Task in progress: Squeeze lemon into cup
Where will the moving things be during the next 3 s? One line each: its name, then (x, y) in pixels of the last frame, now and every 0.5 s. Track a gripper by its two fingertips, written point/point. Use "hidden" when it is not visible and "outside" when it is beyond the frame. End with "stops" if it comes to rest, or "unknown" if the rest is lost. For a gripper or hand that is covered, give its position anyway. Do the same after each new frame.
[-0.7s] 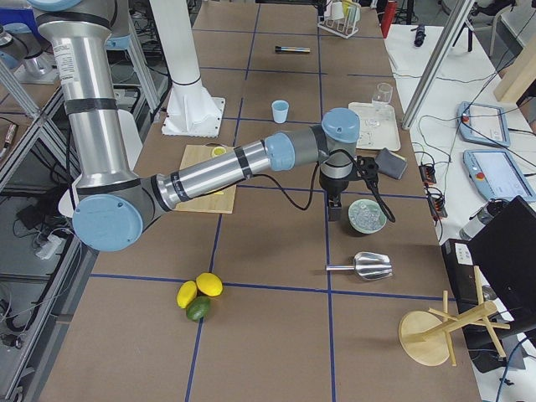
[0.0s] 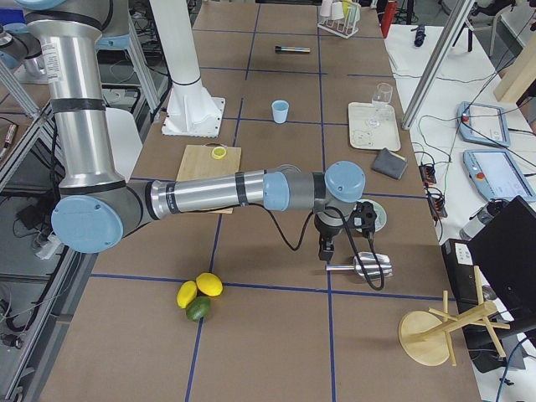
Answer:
robot's right gripper: (322, 225)/(322, 254) (315, 240)/(314, 269) (309, 247)/(307, 277) (306, 252)/(304, 282) (302, 257)/(301, 287) stops

